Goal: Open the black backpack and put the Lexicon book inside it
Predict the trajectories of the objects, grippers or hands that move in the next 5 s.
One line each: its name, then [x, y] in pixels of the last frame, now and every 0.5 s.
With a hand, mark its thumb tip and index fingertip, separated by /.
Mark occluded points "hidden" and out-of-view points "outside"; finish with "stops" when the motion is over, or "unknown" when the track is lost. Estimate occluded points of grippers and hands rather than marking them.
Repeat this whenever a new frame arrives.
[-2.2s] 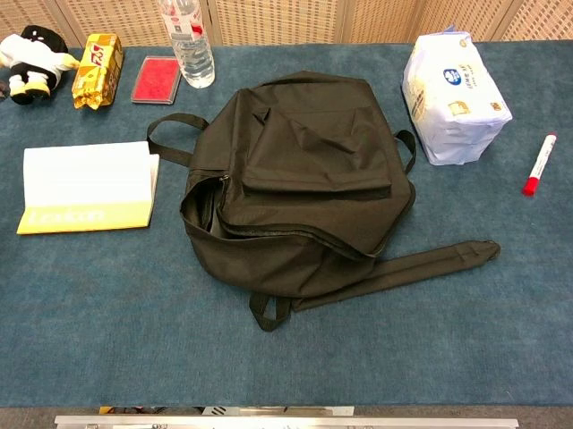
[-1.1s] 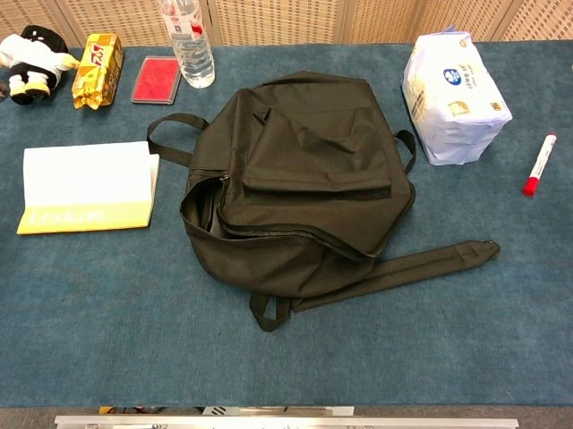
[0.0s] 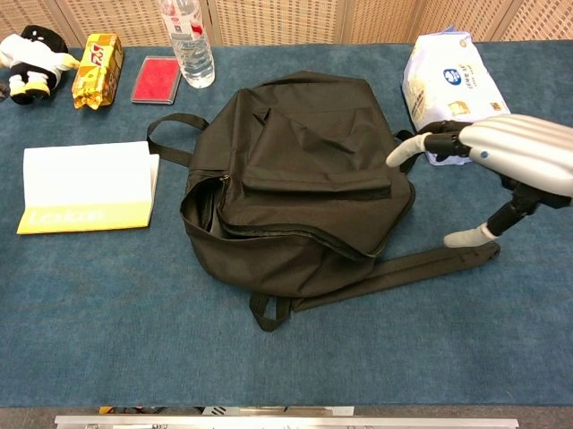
black backpack: [295, 188] [295, 188] [295, 188] [295, 186] [300, 187] [323, 191] [346, 194] [353, 194] stops
left hand: outside outside outside outside outside outside outside [14, 223]/[25, 144] [54, 232]/[68, 162] [63, 236]/[75, 170] [68, 236]/[81, 173]
right hand: [447, 241]/[389, 162] [373, 248]/[321, 177] [304, 254]/[259, 189] [323, 210]/[286, 147] [329, 163]/[303, 138] [373, 115]/[357, 116] [398, 96]/[382, 97] [395, 65]/[379, 68] [399, 65]/[383, 69] [402, 82]/[386, 87] [404, 91]/[388, 97]

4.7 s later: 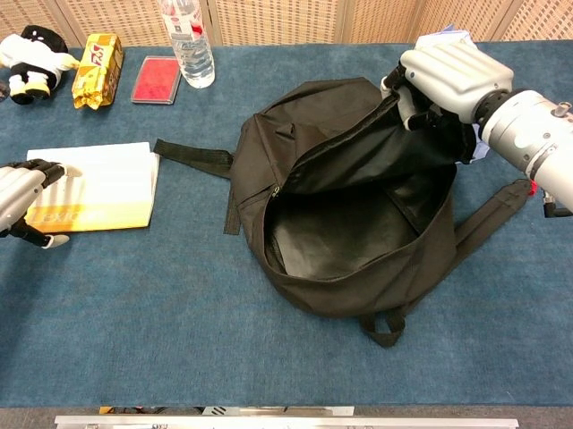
black backpack: [351, 196] [351, 196] [352, 196] [353, 196] [354, 194] [355, 194] [352, 192] [353, 168] [306, 147] [279, 151] [267, 154]
white and yellow Lexicon book: [89, 188] [89, 190] [91, 190] [97, 174] [96, 159] [85, 150] [51, 143] [38, 130] [36, 111] [40, 111] [47, 117]
left hand: [66, 239]/[79, 173] [70, 235]/[83, 172] [74, 233]/[86, 173] [72, 208]/[80, 173] [69, 186]/[68, 172] [57, 172]/[52, 163] [11, 156]/[11, 139] outside outside outside outside
right hand: [402, 90]/[386, 95] [406, 92]/[390, 98] [410, 92]/[394, 98] [413, 90]/[397, 95] [419, 79]/[402, 83] [419, 72]/[402, 76] [405, 65]/[388, 66] [371, 17]/[356, 13] [311, 2]/[299, 1] [282, 2]/[270, 0] [264, 2]/[251, 0]

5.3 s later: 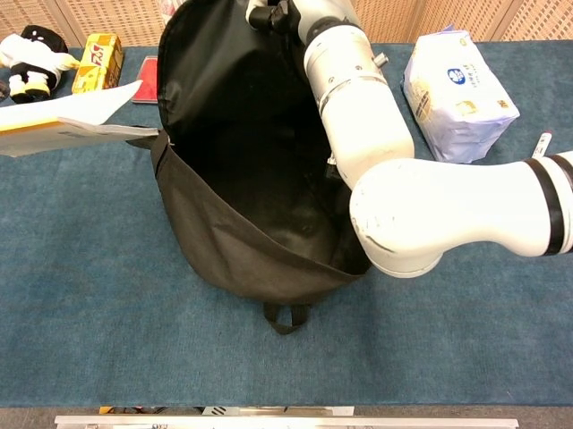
black backpack: [267, 149] [264, 147] [252, 143] [241, 140] [233, 139] [233, 139] [232, 139] [232, 139] [232, 139] [234, 139] [227, 140]
white and yellow Lexicon book: [54, 122] [105, 131] [161, 156] [177, 150] [186, 147] [199, 161] [206, 159] [212, 154] [226, 157] [219, 137] [218, 139]
left hand: outside [20, 150]/[21, 138] [93, 172]/[95, 159] [114, 164]/[117, 150] [127, 156]/[131, 142] [141, 156]/[143, 142] [151, 152]/[152, 138] [162, 142]/[163, 128] [177, 145]/[179, 131] [173, 147]/[173, 134] [168, 149]/[167, 135]
right hand: [255, 0]/[242, 0] [237, 0]/[224, 0] [215, 0]/[202, 0] [202, 0]/[190, 0] [193, 0]/[181, 0] [194, 0]/[183, 0] [188, 0]/[177, 0] [188, 0]/[177, 0] [185, 0]/[175, 0] [199, 0]/[188, 0] [191, 0]/[180, 0]

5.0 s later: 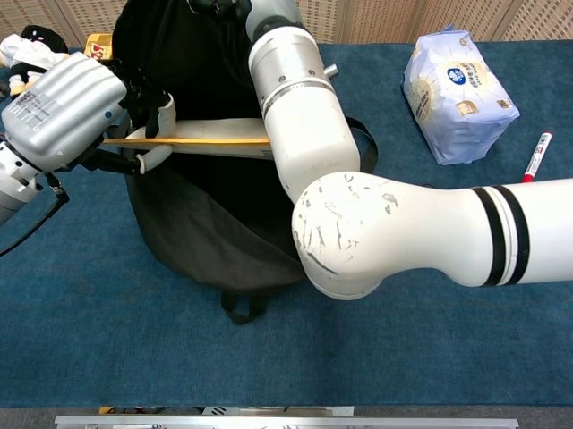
black backpack: [227, 140] [221, 143] [219, 145] [218, 146] [218, 146] [220, 147] [220, 148] [220, 148] [220, 148] [221, 150] [221, 154]
white and yellow Lexicon book: [218, 139] [214, 134] [217, 134] [224, 138] [216, 154] [210, 162] [209, 163] [213, 163] [222, 164] [217, 165] [214, 166]
left hand: [168, 149]/[167, 135] [165, 149]/[163, 135] [171, 154]/[169, 140] [182, 161]/[179, 147] [175, 177]/[179, 123] [138, 186]/[141, 144] [134, 183]/[124, 157] [146, 179]/[133, 157] [170, 170]/[158, 147] [160, 170]/[148, 143] [87, 175]/[86, 127]
right hand: [191, 0]/[180, 0] [192, 0]/[181, 0] [191, 0]/[180, 0] [189, 0]/[178, 0] [192, 0]/[181, 0] [198, 0]/[187, 0] [202, 0]/[191, 0] [203, 0]/[192, 0] [201, 0]/[190, 0] [205, 0]/[194, 0] [218, 1]/[207, 0]

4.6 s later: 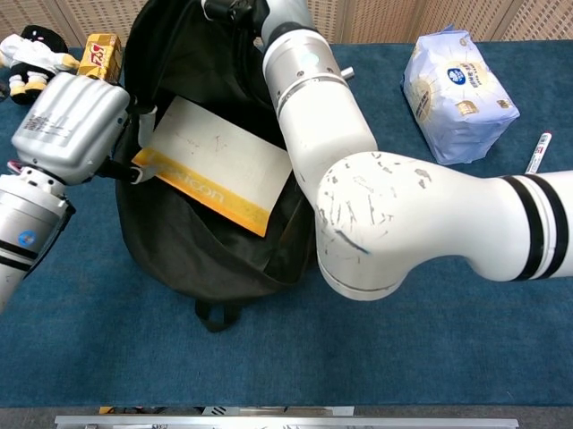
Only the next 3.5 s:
black backpack: [221, 150] [221, 155] [218, 172] [217, 178] [219, 184] stops
white and yellow Lexicon book: [215, 165] [214, 166] [209, 181] [208, 186] [209, 190] stops
left hand: [156, 171]/[144, 143] [69, 177]/[71, 123] outside outside outside outside outside outside
right hand: [206, 0]/[195, 0] [221, 2]/[210, 0] [187, 63]/[187, 37] [165, 118]/[175, 54] [176, 149]/[173, 54] [207, 154]/[190, 36] [306, 125]/[288, 8] [447, 103]/[434, 3]

